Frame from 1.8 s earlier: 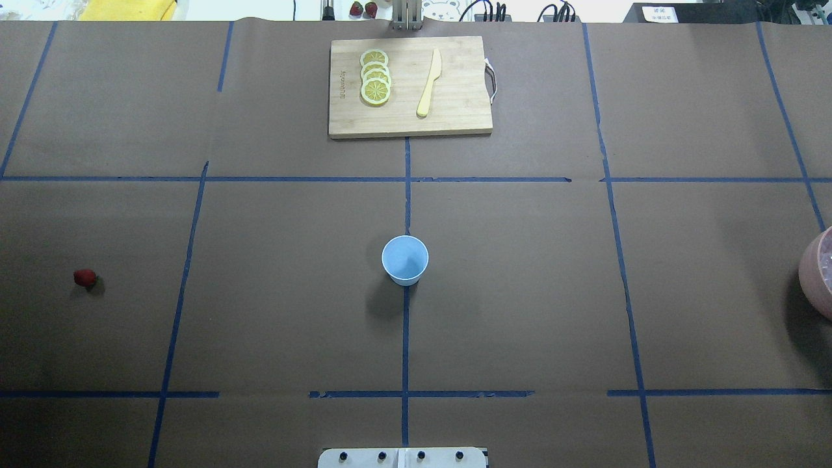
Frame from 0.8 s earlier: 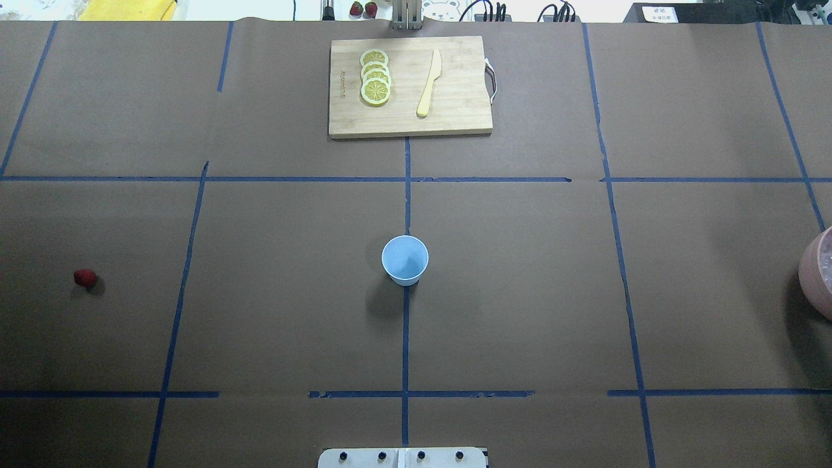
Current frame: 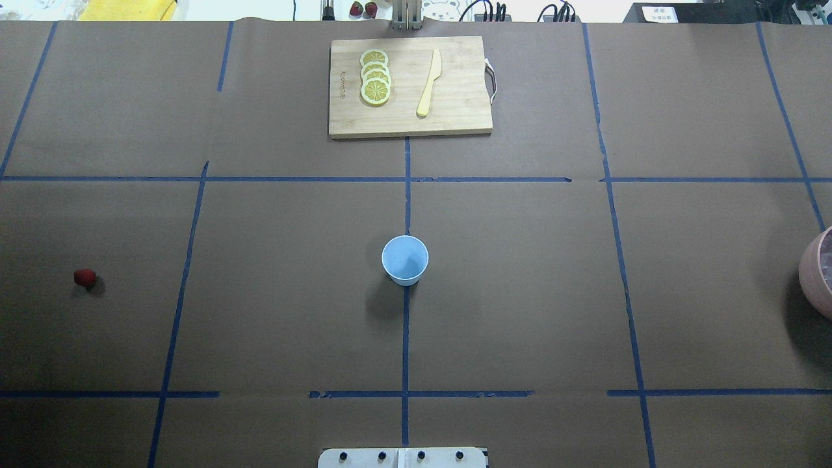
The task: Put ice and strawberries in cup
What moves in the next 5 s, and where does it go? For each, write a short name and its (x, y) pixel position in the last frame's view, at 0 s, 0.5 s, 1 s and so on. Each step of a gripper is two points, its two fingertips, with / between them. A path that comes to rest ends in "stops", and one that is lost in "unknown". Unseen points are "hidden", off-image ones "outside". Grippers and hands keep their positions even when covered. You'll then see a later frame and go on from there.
clear ice cube: hidden hidden hidden hidden hidden (791, 190) (645, 190) (488, 225) hidden hidden hidden
robot's right gripper: outside outside outside outside outside (788, 180)/(799, 179) (638, 182)/(649, 182) (476, 219)/(488, 220) (400, 255)/(413, 257) (397, 259)/(411, 261) (380, 254)/(429, 261)

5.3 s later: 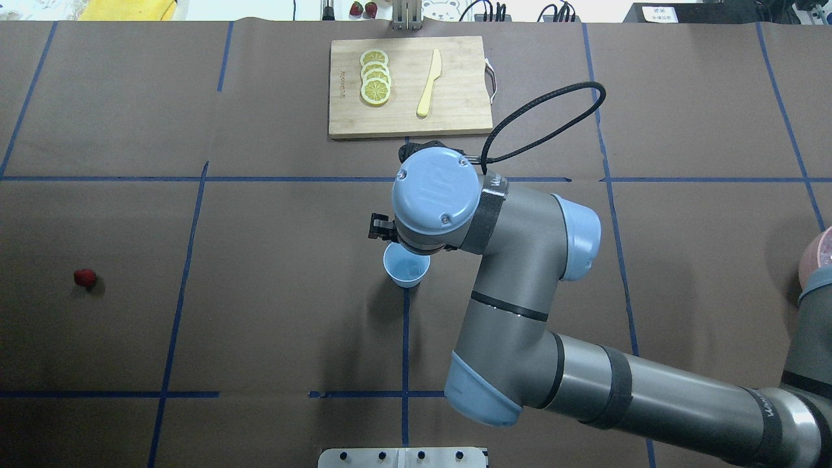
robot's right gripper: (395, 238)/(448, 245) (505, 204)/(559, 200) (666, 192)/(714, 174) (799, 214)/outside outside outside outside outside outside outside outside

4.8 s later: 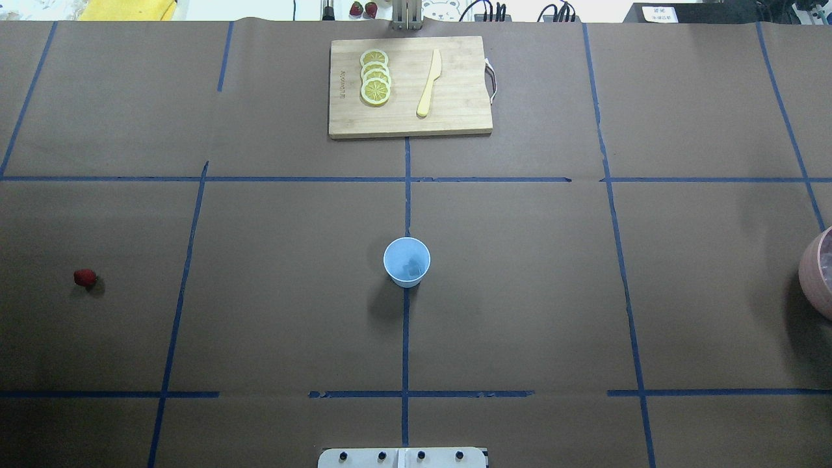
clear ice cube: hidden hidden hidden hidden (798, 227) (683, 227) hidden hidden hidden hidden (402, 269)
robot's right gripper: outside outside outside outside (807, 231)/(820, 223) (672, 216)/(688, 213) (514, 252)/(532, 250) (405, 260)/(424, 261) (400, 255)/(418, 256) (394, 259)/(422, 260) (384, 253)/(438, 254)

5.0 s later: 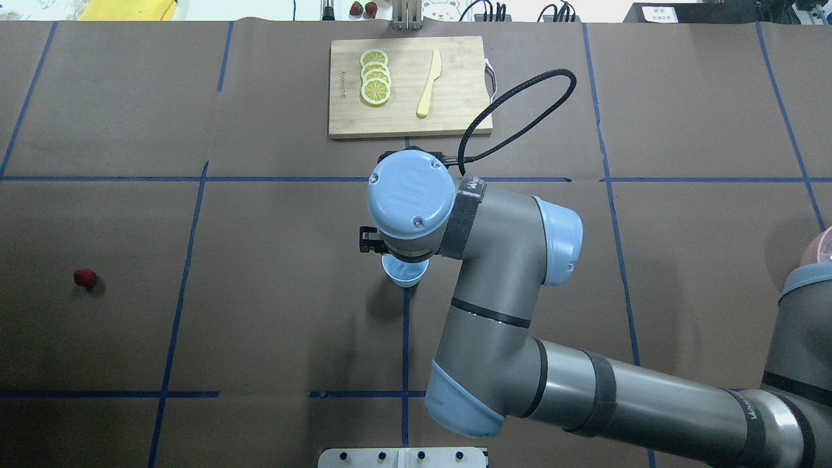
robot's right gripper: (385, 251)/(440, 252) (472, 216)/(526, 208) (624, 193)/(674, 175) (772, 208)/(814, 184) outside outside outside outside outside outside outside

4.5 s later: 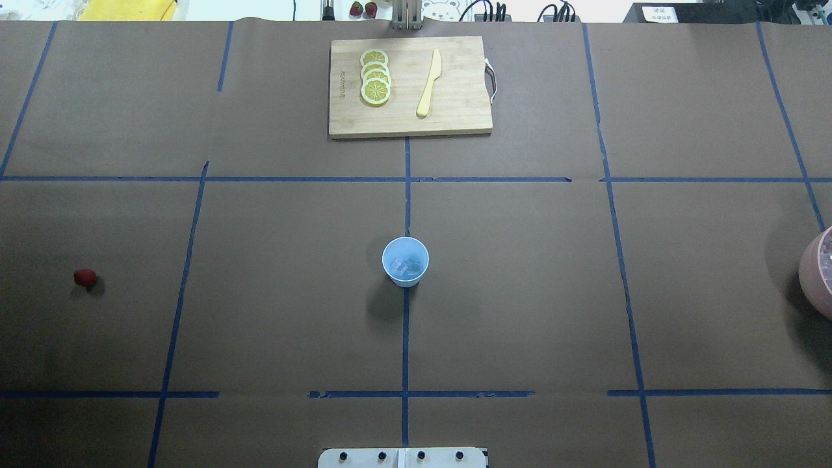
robot's right gripper: outside outside outside (687, 197)/(699, 195) (519, 231)/(533, 230) (416, 249)/(430, 250) (396, 261)/(410, 261) (382, 263)/(420, 264) (371, 261)/(427, 263) (367, 256)/(423, 259) (423, 207)/(479, 206)

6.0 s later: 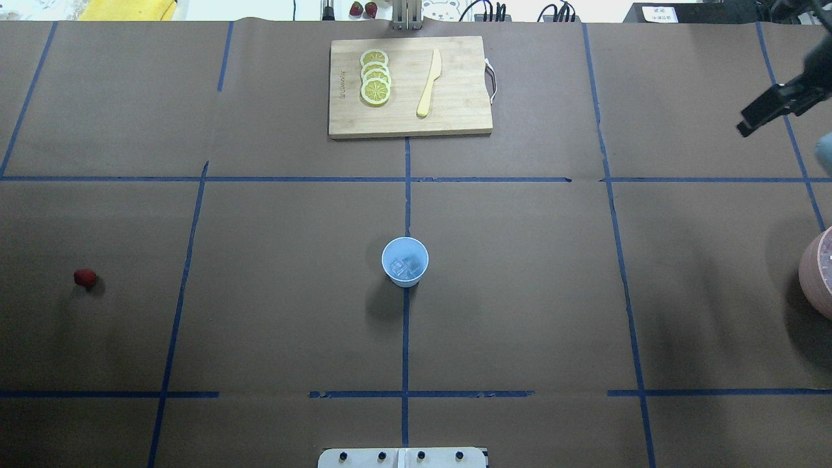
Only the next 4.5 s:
robot's left gripper: outside outside outside outside/(19, 192) (52, 234)/(100, 236) (61, 265)/(107, 268) (66, 277)/(111, 280) (78, 280)/(104, 282) (79, 280)/(94, 281) (91, 259)/(107, 261)
robot's right gripper: (742, 133)/(791, 114) outside outside outside stops

